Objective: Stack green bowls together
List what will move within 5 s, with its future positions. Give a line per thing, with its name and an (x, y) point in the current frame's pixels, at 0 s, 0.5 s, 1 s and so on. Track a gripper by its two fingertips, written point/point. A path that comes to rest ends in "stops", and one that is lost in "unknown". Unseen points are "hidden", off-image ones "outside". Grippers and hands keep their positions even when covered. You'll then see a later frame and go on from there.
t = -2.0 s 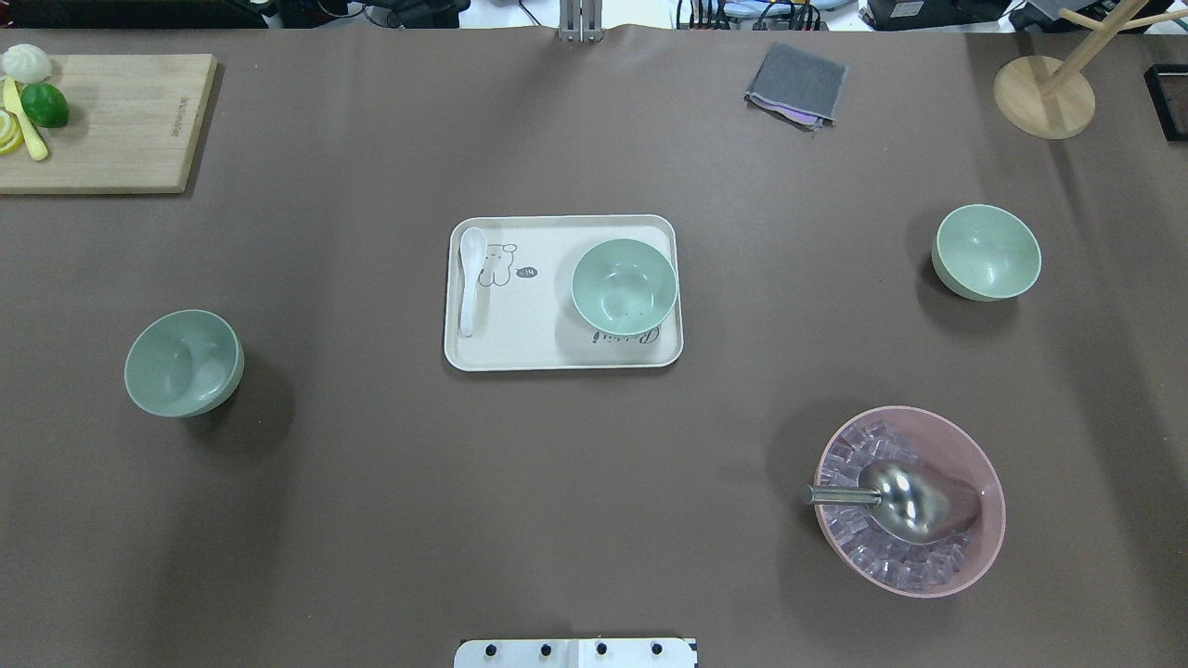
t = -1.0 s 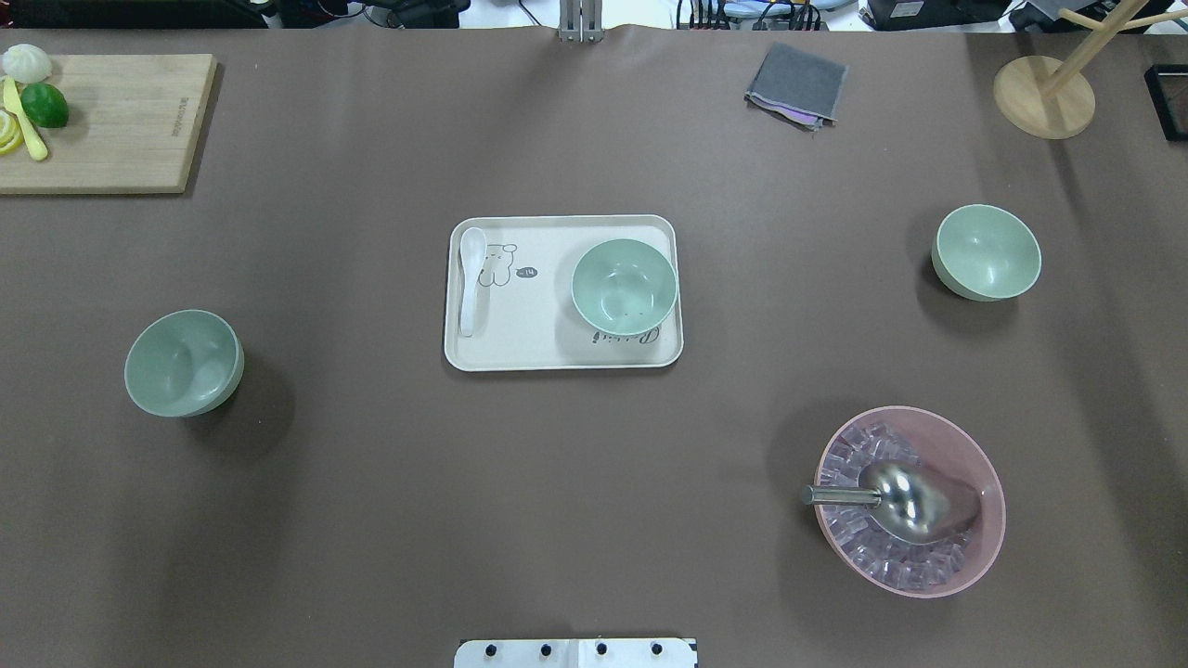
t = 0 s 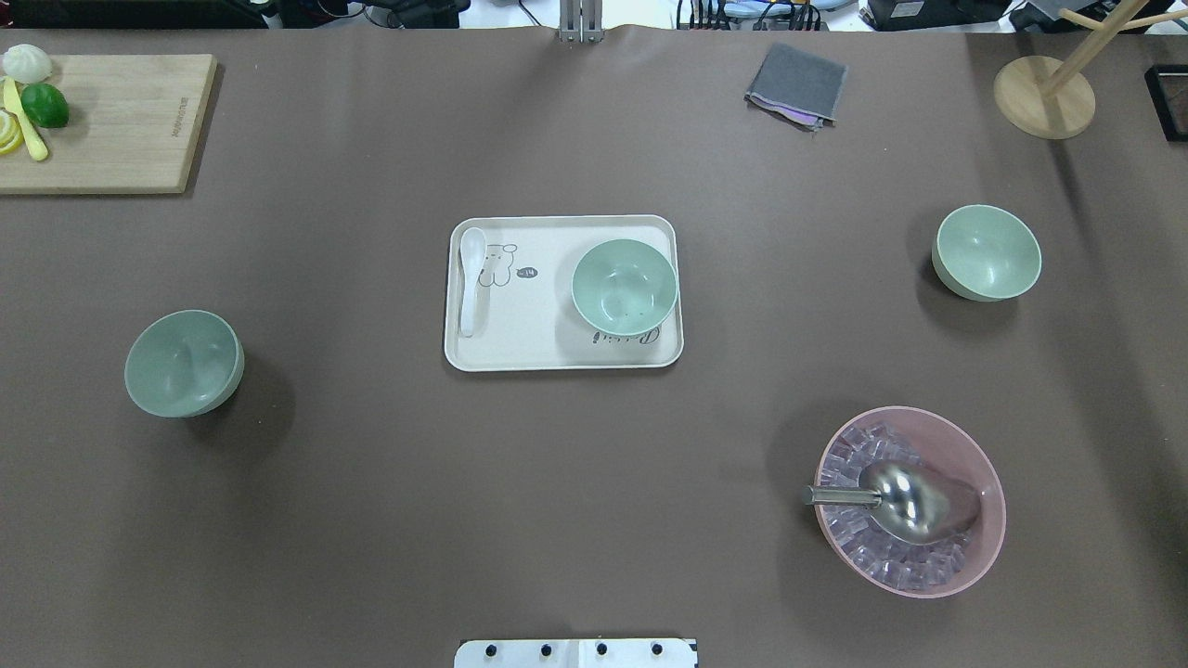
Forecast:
green bowl: (184, 364) (184, 364) (184, 364) (184, 364) (191, 355) (198, 351) (244, 327) (404, 285) (579, 285) (627, 277) (630, 276)
robot's left gripper: outside (22, 262)/(80, 276) (94, 315)/(150, 325) (134, 335)/(158, 340) (146, 340)/(151, 341) (150, 339)/(153, 340) (195, 315)/(197, 315) (350, 275)/(353, 275) (518, 285)/(522, 285) (577, 278)/(580, 278) (579, 277)/(582, 277)

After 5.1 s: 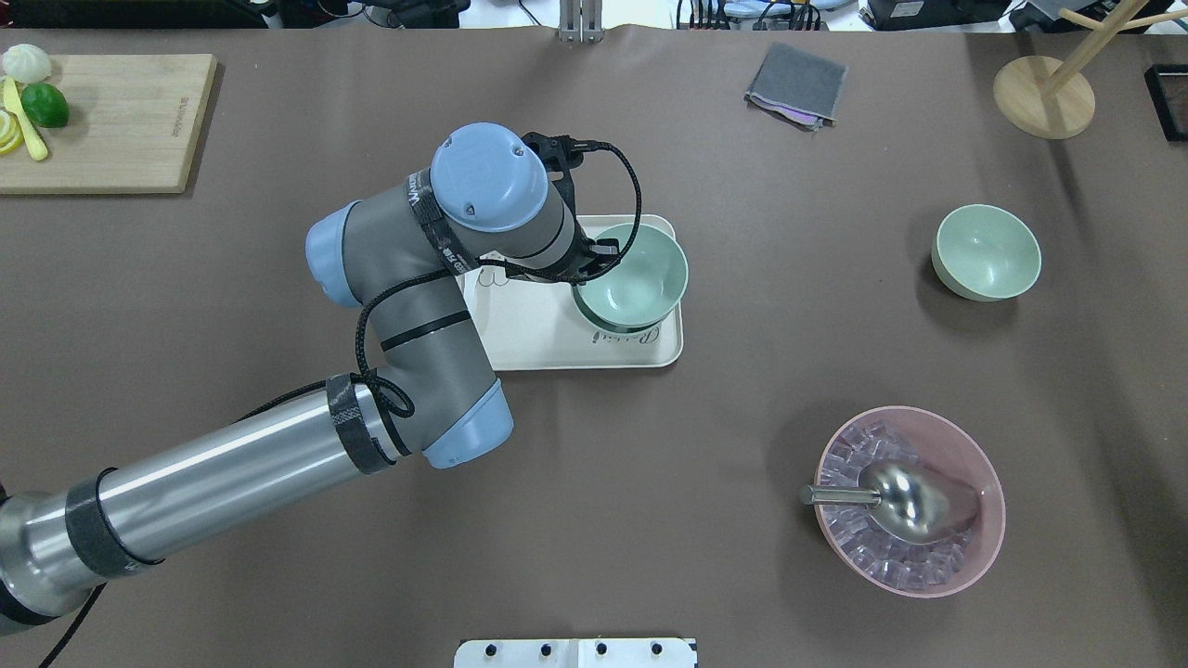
robot's left gripper: (578, 277)/(581, 276) (574, 280)/(578, 280) (577, 286)/(580, 285) (577, 287)/(580, 286) (575, 286)/(580, 286) (547, 281)/(599, 278) (374, 244)/(445, 258) (67, 180)/(135, 218) outside outside outside
robot's right gripper: outside outside outside outside outside outside outside outside (1161, 241)/outside (1067, 232)/(1133, 226) (1002, 246)/(1063, 243)

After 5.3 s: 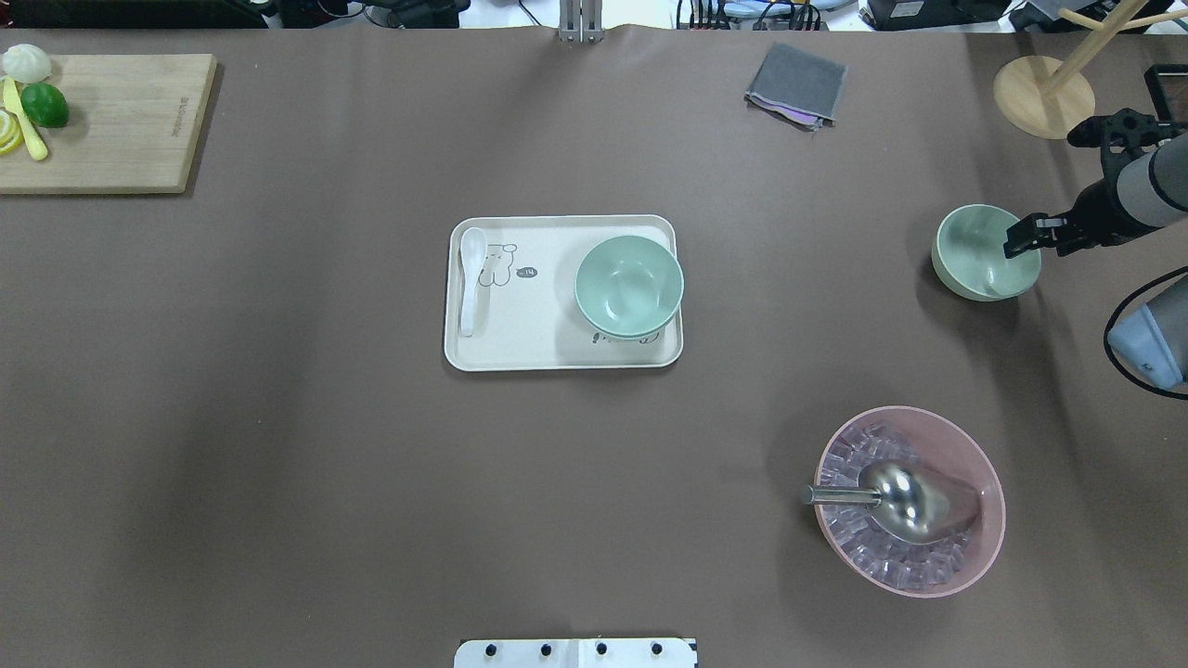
green bowl: (986, 252) (986, 252) (980, 252) (969, 244) (871, 220) (761, 194) (678, 187) (631, 211) (615, 250) (625, 271) (628, 280)
robot's right gripper: (1005, 253)/(1057, 250) (1013, 255)/(1042, 254) (1019, 251)/(1024, 251) (1013, 245)/(1016, 244) (947, 205)/(950, 205) (825, 192)/(828, 193) (705, 214)/(708, 216) (660, 257)/(663, 258) (664, 271)/(667, 273) (675, 294)/(678, 296) (680, 304)/(683, 306)

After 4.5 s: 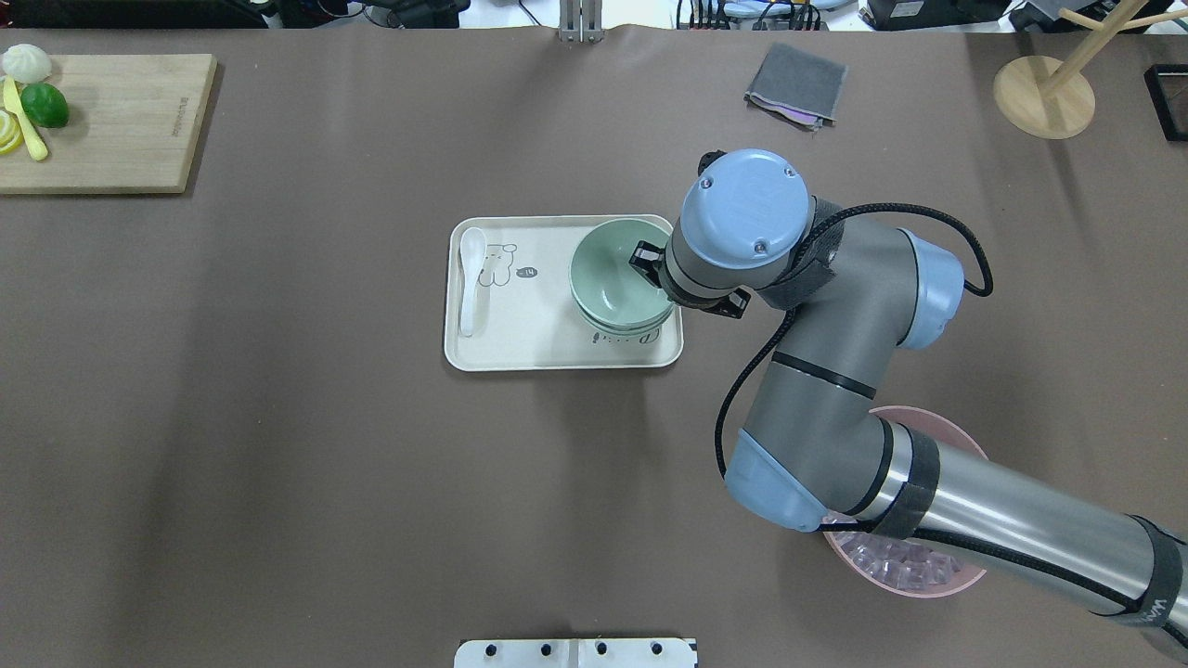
robot's right gripper: (675, 295)/(678, 297) (681, 305)/(684, 306) (682, 307)/(685, 308) (675, 303)/(678, 304) (675, 303)/(678, 305) (673, 302)/(676, 303) (673, 298)/(676, 300) (672, 298)/(678, 301) (648, 283)/(709, 303) (716, 230)/(788, 245) (944, 208)/(1019, 200)

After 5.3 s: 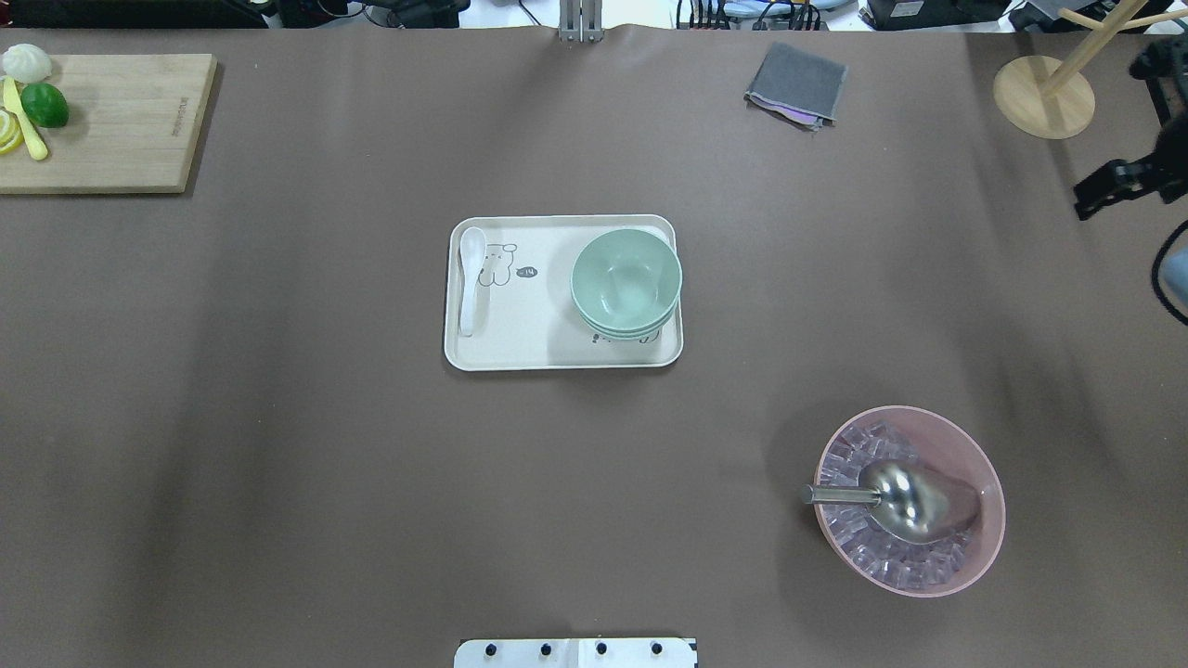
robot's right gripper: (1081, 215)/(1159, 200) outside outside outside outside outside outside stops

